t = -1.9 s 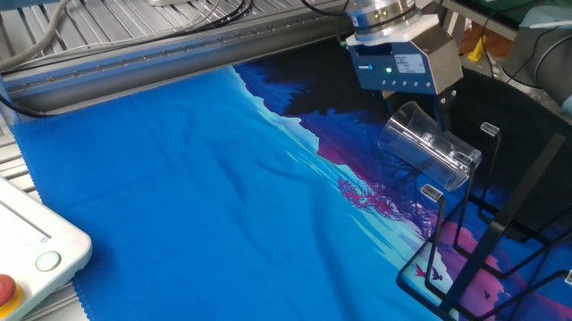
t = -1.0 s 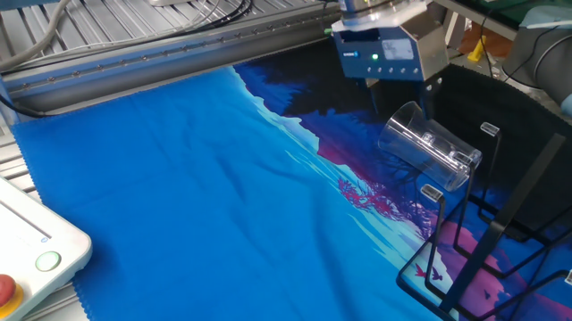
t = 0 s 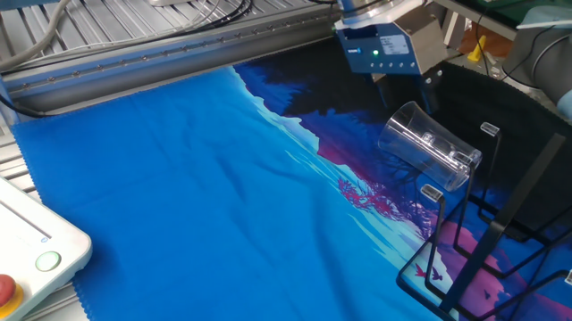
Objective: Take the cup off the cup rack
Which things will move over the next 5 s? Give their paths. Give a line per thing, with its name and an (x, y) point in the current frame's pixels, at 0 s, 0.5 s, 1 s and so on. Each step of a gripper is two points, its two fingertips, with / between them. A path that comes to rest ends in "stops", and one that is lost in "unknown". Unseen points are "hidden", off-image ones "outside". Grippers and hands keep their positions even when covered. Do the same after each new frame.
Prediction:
clear plastic cup: (428, 147) (428, 147) (428, 147) (428, 147) (429, 147) (434, 148) (441, 148) (451, 150) (465, 155) (476, 158) (479, 159)
black wire cup rack: (499, 243) (499, 243) (499, 243) (499, 243) (499, 243) (499, 243) (499, 243) (500, 243) (504, 245) (511, 250) (512, 251)
robot gripper: (388, 111)/(433, 112) (387, 115)/(433, 116) (376, 121)/(422, 119) (393, 115)/(435, 114) (408, 111)/(448, 109) (422, 107)/(462, 104) (435, 105)/(477, 102) (456, 110)/(503, 108) (487, 123)/(539, 132) (507, 132)/(563, 146) (514, 131)/(569, 147)

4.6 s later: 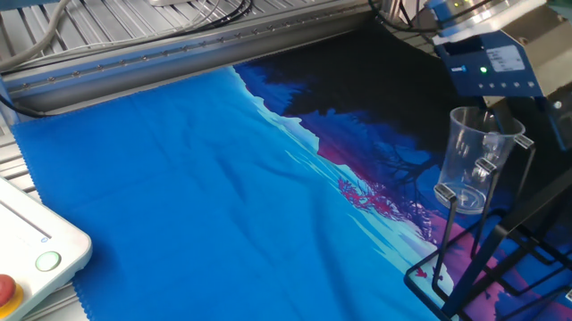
clear plastic cup: (478, 159) (479, 159) (480, 160) (480, 160) (479, 160) (476, 163) (463, 167) (470, 167) (471, 165) (469, 168) (467, 172)
robot gripper: (510, 133)/(567, 148) (514, 131)/(569, 146) (518, 129)/(570, 144) (509, 130)/(562, 147) (499, 130)/(552, 150) (498, 140)/(556, 158) (461, 161)/(526, 176) (471, 164)/(536, 181) (485, 156)/(549, 175) (490, 152)/(552, 171) (469, 159)/(533, 176)

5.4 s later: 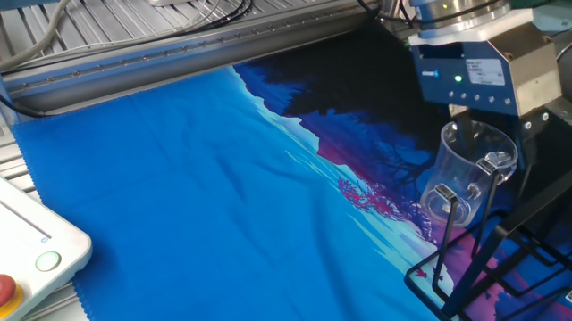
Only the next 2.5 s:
robot gripper: (467, 151)/(529, 169) (467, 105)/(525, 125) (408, 69)/(462, 89) (360, 48)/(409, 72) (324, 41)/(369, 67) (309, 38)/(354, 65)

